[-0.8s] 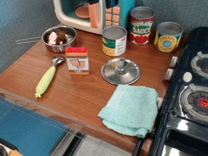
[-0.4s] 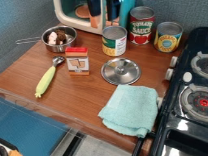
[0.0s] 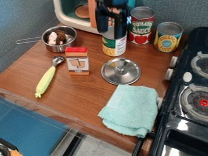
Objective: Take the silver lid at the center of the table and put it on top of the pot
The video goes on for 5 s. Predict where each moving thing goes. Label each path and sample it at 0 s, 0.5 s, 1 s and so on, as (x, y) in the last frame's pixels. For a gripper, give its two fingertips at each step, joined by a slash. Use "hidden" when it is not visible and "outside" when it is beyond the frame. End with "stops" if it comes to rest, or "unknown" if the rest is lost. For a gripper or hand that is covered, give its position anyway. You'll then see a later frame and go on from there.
silver lid: (121, 71) (121, 71) (121, 71) (121, 71) (121, 71) (123, 72) (126, 73) (127, 75) (131, 73) (133, 38) (114, 2)
black robot gripper: (102, 31)/(119, 38) (109, 46)/(125, 54) (113, 55)/(129, 65) (113, 57)/(129, 68) (115, 62)/(131, 74) (118, 66)/(134, 78) (122, 69)/(133, 78) (124, 70)/(130, 75) (127, 69)/(134, 73) (127, 35)/(135, 38) (111, 0)/(118, 2)

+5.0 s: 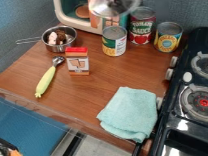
silver lid: (114, 2) (83, 3) (75, 14) (65, 21) (60, 24) (56, 26) (52, 29) (53, 33) (54, 37) (54, 37) (57, 36)
black robot gripper: (111, 0)/(118, 2) outside (71, 10)/(78, 12) (60, 17)/(67, 19) (55, 21)/(63, 22) (51, 23)/(58, 25) (48, 26)/(55, 28) (48, 30)/(55, 32) (49, 34)/(57, 36) (50, 34)/(57, 36) (52, 33)/(59, 35)

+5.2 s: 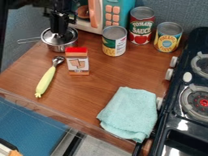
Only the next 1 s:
black robot gripper: (55, 33)/(62, 35) (57, 32)/(65, 35) (55, 33)/(72, 36)

